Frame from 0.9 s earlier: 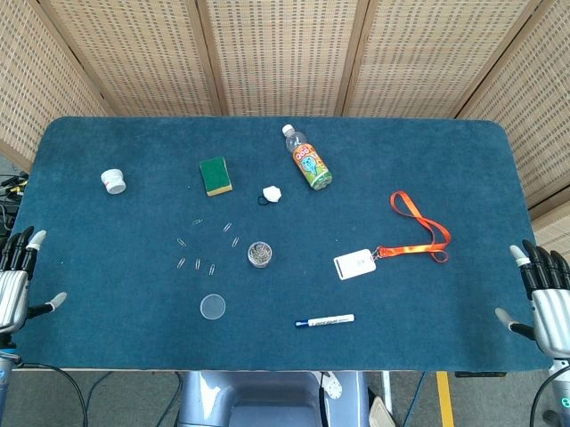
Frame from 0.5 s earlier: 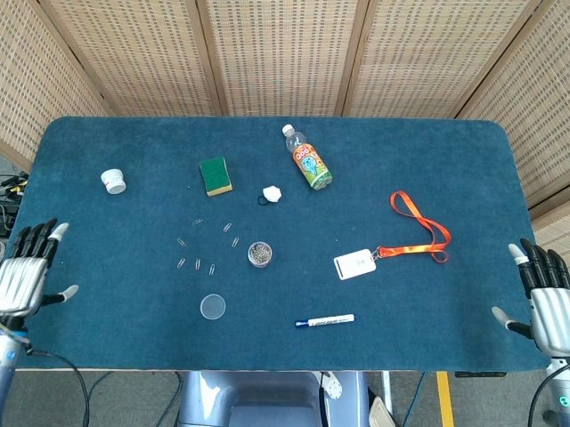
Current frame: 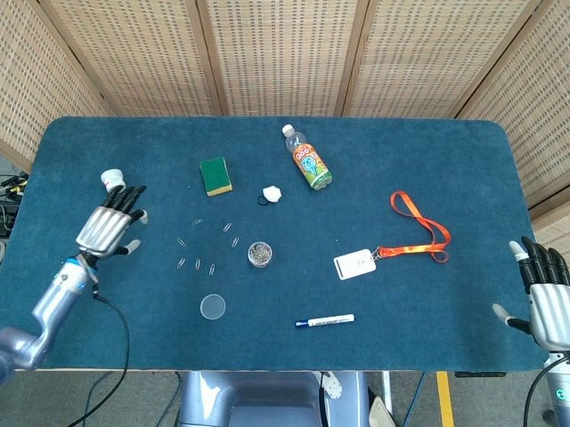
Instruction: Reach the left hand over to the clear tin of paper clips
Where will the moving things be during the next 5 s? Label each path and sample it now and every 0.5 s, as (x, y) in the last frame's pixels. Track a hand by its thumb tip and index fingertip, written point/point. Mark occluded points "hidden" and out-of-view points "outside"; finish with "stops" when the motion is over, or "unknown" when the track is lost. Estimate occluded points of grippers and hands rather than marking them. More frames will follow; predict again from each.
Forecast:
silver paper clip: (181, 242) (181, 242) (181, 242) (181, 242) (181, 242) (181, 242) (182, 240) (198, 234) (240, 234) (256, 247) (259, 251)
left robot hand: (138, 242)/(145, 221) (169, 244)/(174, 233) (175, 245)/(180, 237) (178, 245)/(183, 238) (180, 245)/(184, 239) (180, 244)/(183, 240) (180, 241)/(183, 238) (196, 236)/(199, 233) (237, 235)/(240, 232) (253, 248)/(256, 245) (256, 252)/(259, 248)

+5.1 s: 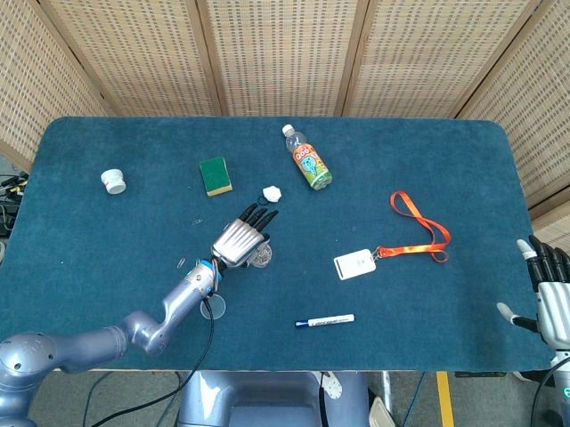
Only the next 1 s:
left robot hand: (256, 253)/(260, 249) (250, 263)/(273, 230) (227, 251)/(256, 200)

